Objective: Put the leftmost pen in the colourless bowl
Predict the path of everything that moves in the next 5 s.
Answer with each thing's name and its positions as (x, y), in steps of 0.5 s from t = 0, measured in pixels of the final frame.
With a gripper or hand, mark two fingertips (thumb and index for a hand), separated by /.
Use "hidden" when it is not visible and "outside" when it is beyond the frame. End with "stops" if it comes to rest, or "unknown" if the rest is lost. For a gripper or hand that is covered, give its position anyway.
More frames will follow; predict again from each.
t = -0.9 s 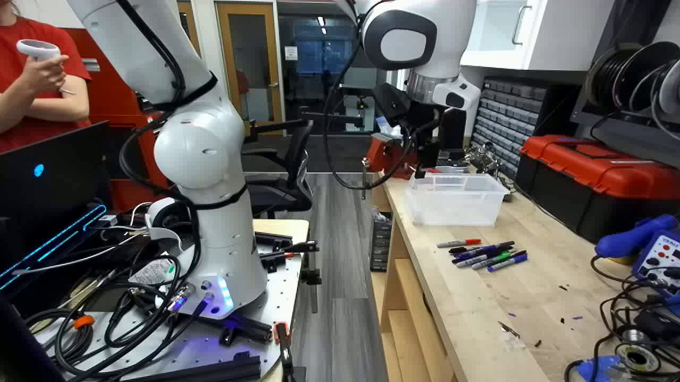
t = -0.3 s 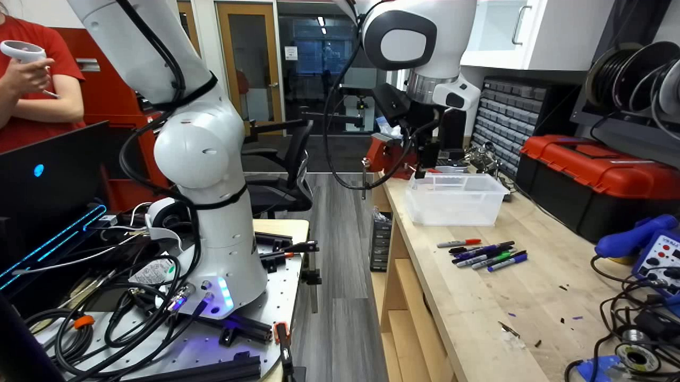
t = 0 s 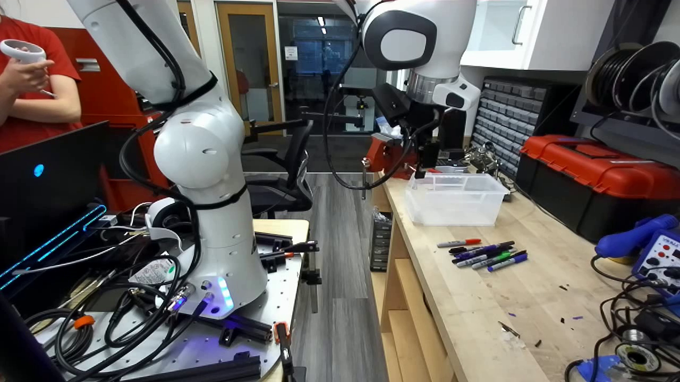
white VR controller: (24, 58) (23, 59) (36, 71) (63, 91) (81, 104) (91, 120) (95, 128) (99, 136) (102, 142) stops
hand holding controller on the right: (31, 60)/(53, 62) (31, 61)/(52, 63) (45, 72)/(66, 73) (70, 91)/(92, 92) (88, 104)/(109, 103) (97, 119)/(118, 118) (100, 127)/(120, 126) (103, 135)/(120, 133) (105, 141)/(121, 140) (103, 143)/(118, 143) (102, 145)/(116, 146)
gripper: (420, 177)/(407, 156) (420, 177)/(407, 156) (419, 179)/(406, 158) (429, 190)/(415, 169) (446, 202)/(428, 183) (464, 212)/(443, 194) (475, 228)/(452, 210) (466, 234)/(444, 216) (457, 242)/(436, 223) (450, 247)/(431, 228) (444, 247)/(435, 237)

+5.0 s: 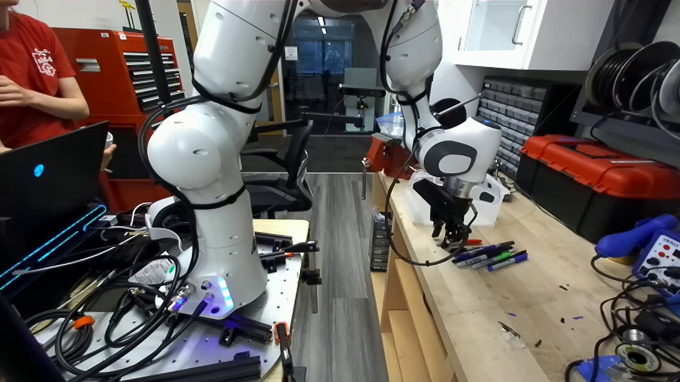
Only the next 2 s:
grey marker with red cap: (459, 243) (461, 237) (472, 209) (478, 175) (461, 164)
white VR controller: (99, 146) (75, 115) (69, 76) (92, 72) (123, 90)
hand holding controller on the right: (102, 145)/(116, 146) outside (73, 76)/(90, 76) (96, 73)/(113, 73) (127, 90)/(143, 92)
hand on the left: (3, 77)/(0, 87) (2, 75)/(0, 85) outside outside (11, 65)/(0, 68)
gripper: (444, 247)/(435, 237) (445, 246)/(442, 244) (459, 216)/(457, 214) (464, 176)/(461, 174) (445, 167)/(443, 165)

